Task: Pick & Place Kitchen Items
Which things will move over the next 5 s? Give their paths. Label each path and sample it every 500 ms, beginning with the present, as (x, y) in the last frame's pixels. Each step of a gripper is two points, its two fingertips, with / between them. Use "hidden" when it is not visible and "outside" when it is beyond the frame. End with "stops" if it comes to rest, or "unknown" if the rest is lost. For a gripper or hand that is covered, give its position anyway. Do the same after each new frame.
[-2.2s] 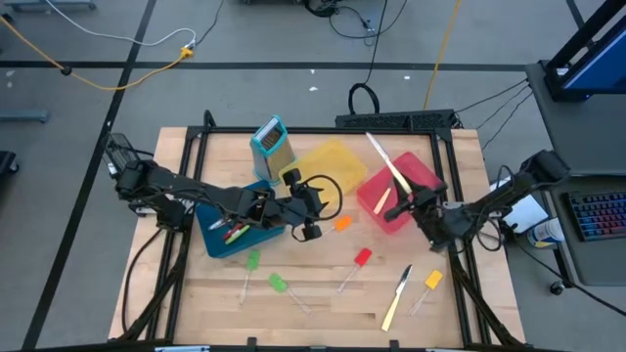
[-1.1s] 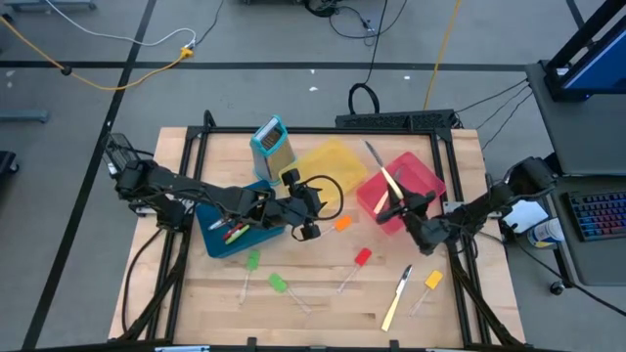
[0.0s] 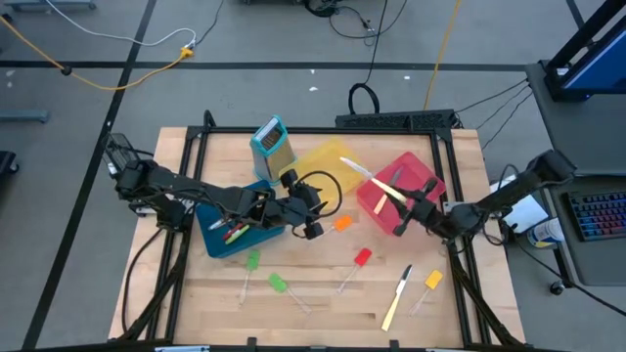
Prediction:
cream-handled knife: (374, 180) (379, 183) (386, 188) (392, 193) (396, 195) stops
cream-handled knife: (396, 298) (396, 298) (396, 298) (396, 298) (396, 298) (396, 298) (396, 298) (397, 300) (397, 302) (395, 296) (392, 269)
robot's right gripper: (387, 191)/(390, 187) (395, 188)/(397, 183) (411, 205)/(412, 200) (407, 205)/(408, 198) (405, 203)/(408, 194) (395, 222)/(396, 213) (396, 294)/(389, 285) (395, 310)/(389, 302) (396, 310)/(391, 305) (390, 306)/(388, 304) (389, 278)/(388, 275)

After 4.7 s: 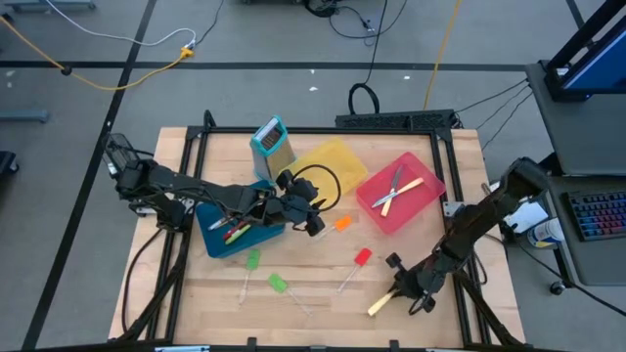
cream-handled knife: (394, 291) (391, 254) (389, 206) (394, 202) (389, 200) (393, 195) stops
robot's left gripper: (319, 188)/(325, 198) (318, 185)/(325, 195) (318, 185)/(325, 194) (319, 184)/(326, 194) (319, 184)/(326, 194) (318, 187)/(325, 197) (298, 219)/(304, 229) (273, 257)/(281, 264) (251, 269)/(260, 273) (245, 265)/(255, 268) (248, 265)/(257, 267)
robot's right gripper: (390, 298)/(389, 296) (387, 259)/(386, 256) (384, 207)/(384, 205) (389, 204)/(389, 201) (383, 201)/(383, 196) (379, 197)/(379, 190) (370, 206)/(370, 194) (379, 230)/(377, 218) (370, 226)/(369, 215) stops

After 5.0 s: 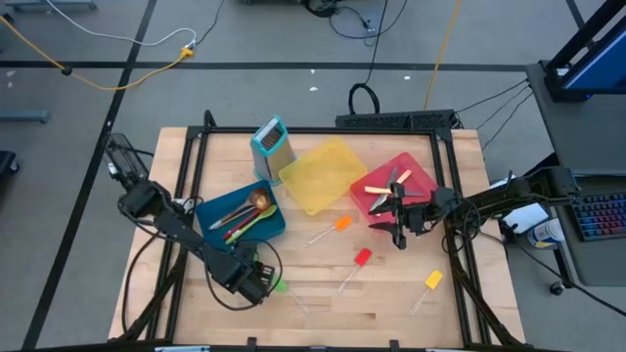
green silicone brush: (248, 275) (274, 246) (299, 217) (324, 188) (320, 182) (316, 177) stops
robot's left gripper: (248, 265)/(257, 267) (255, 264)/(260, 266) (294, 238)/(298, 242) (332, 180)/(334, 185) (319, 164)/(322, 168) (318, 164)/(322, 170) (318, 164)/(324, 171) (333, 179)/(338, 188) (317, 234)/(316, 245) (297, 263)/(294, 275) (277, 279)/(269, 289)

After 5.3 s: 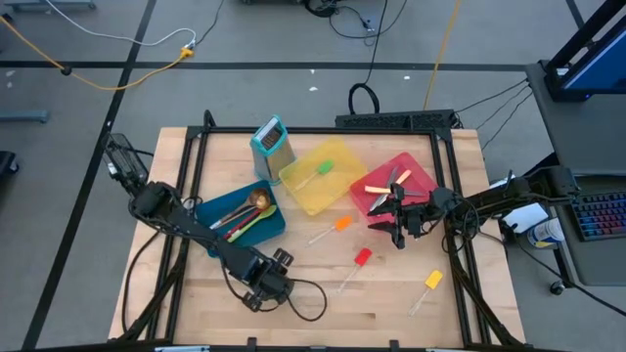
green silicone spatula: (290, 292) (290, 292) (288, 288) (299, 264) (310, 241) (314, 217) (318, 194) (322, 176) stops
robot's left gripper: (282, 279)/(275, 289) (280, 280)/(273, 290) (282, 279)/(279, 284) (286, 276)/(286, 276) (309, 241)/(309, 242) (317, 191)/(317, 192) (305, 177)/(305, 177) (305, 175)/(306, 176) (308, 178)/(309, 180) (322, 185)/(323, 187) (313, 196)/(314, 198)

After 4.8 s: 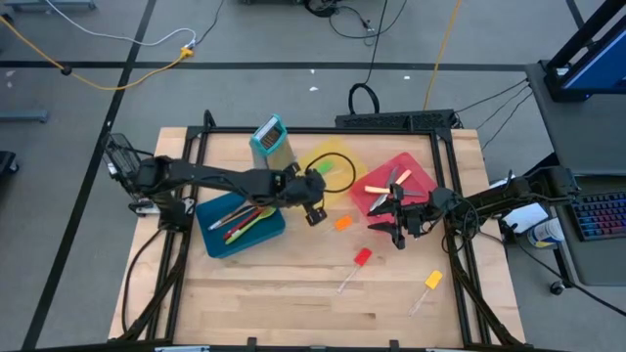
robot's left gripper: (319, 190)/(320, 192) (294, 197)/(296, 199) (286, 214)/(287, 216) (308, 212)/(309, 214) (333, 223)/(335, 231) (345, 220)/(348, 231) (339, 218)/(341, 227) (335, 214)/(338, 224) (339, 221)/(342, 230) (339, 220)/(342, 228) (342, 224)/(342, 225)
robot's right gripper: (368, 226)/(367, 215) (368, 226)/(367, 215) (371, 244)/(367, 234) (373, 255)/(370, 244) stops

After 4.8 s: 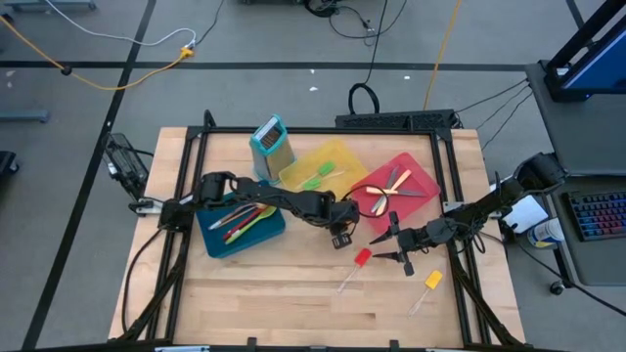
orange silicone brush: (329, 228) (327, 227) hidden (322, 173) (326, 177) (329, 179) stops
robot's left gripper: (340, 223)/(342, 227) (345, 222)/(345, 223) (334, 186)/(334, 187) (328, 165)/(329, 165) (340, 174)/(341, 175) (338, 175)/(339, 177) (337, 173)/(340, 179) (331, 173)/(336, 179) (310, 188)/(313, 195) (284, 207)/(286, 214) (281, 210)/(283, 217)
robot's right gripper: (372, 256)/(369, 245) (372, 256)/(369, 245) (372, 256)/(369, 245) (372, 256)/(369, 245) (372, 256)/(369, 245) (372, 256)/(369, 245) (372, 256)/(369, 245) (370, 252)/(368, 241) (369, 255)/(365, 239) (354, 267)/(348, 252) (361, 274)/(355, 260)

